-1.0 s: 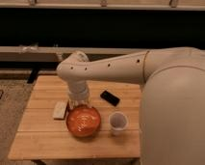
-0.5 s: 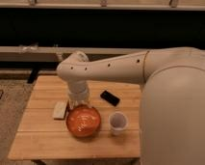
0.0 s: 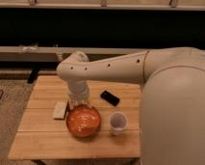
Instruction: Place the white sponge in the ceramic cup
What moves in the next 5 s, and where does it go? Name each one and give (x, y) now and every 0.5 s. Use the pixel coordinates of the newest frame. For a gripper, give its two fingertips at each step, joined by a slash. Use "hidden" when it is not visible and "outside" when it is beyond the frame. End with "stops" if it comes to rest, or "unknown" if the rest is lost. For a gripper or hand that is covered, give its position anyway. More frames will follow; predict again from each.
robot's right gripper: (71, 108)/(91, 106) (71, 108)/(91, 106) (71, 108)/(91, 106) (70, 107)/(90, 105) (58, 106)/(77, 102) (53, 107)/(71, 103) (50, 109)/(68, 105) (50, 113)/(67, 109) (51, 114)/(68, 110) (52, 113)/(68, 110) (55, 113)/(64, 111)

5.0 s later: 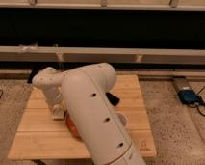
white sponge: (59, 111) (58, 111) (54, 108) (67, 109) (87, 105) (101, 102) (109, 104) (114, 109) (118, 113) (118, 116) (118, 118)
robot's right gripper: (55, 113)/(64, 111) (57, 111)/(58, 111) (54, 108)/(55, 108) (66, 108)/(67, 107) (87, 102)/(88, 102) (104, 99)/(105, 100) (111, 103)/(112, 103) (115, 106)/(116, 106) (117, 110)/(119, 110) (111, 112)/(124, 114) (107, 111)/(131, 115)

